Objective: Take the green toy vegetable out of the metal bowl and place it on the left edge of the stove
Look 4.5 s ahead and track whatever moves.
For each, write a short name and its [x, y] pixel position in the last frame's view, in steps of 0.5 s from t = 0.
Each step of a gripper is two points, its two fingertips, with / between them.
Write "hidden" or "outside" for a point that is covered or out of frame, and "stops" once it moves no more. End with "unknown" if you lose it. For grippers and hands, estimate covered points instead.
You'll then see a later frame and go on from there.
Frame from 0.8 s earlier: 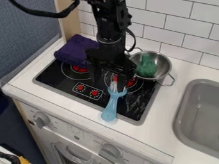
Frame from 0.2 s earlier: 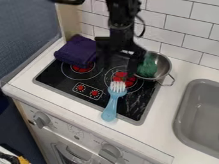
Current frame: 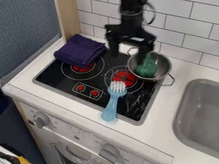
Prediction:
green toy broccoli: [146, 66] [146, 66] [148, 67] [147, 62] [104, 50] [65, 56] [50, 64] [45, 67] stops
black robot gripper: [114, 56]/[140, 64] [131, 62]/[156, 69] [140, 65]/[156, 69] [140, 61]/[152, 63] [95, 48]/[107, 50] [56, 54]/[67, 56] [42, 62]/[52, 65] [35, 66]/[48, 68] [31, 56]/[52, 60] [34, 48]/[57, 53]

